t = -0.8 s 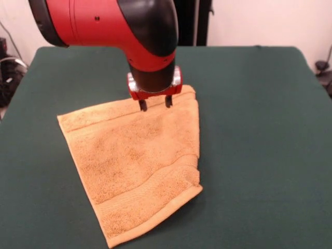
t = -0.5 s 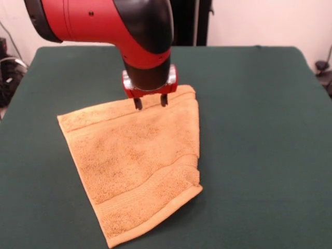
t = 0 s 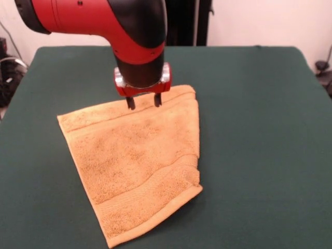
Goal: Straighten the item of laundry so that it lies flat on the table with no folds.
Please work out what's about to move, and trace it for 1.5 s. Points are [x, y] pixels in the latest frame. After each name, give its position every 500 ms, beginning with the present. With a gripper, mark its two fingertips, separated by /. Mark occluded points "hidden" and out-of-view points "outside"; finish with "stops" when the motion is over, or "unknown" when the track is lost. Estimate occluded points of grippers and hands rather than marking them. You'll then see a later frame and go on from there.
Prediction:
gripper: [155, 105]/[136, 107] [156, 92]/[136, 94] [167, 104]/[145, 106] [185, 131]/[163, 132]

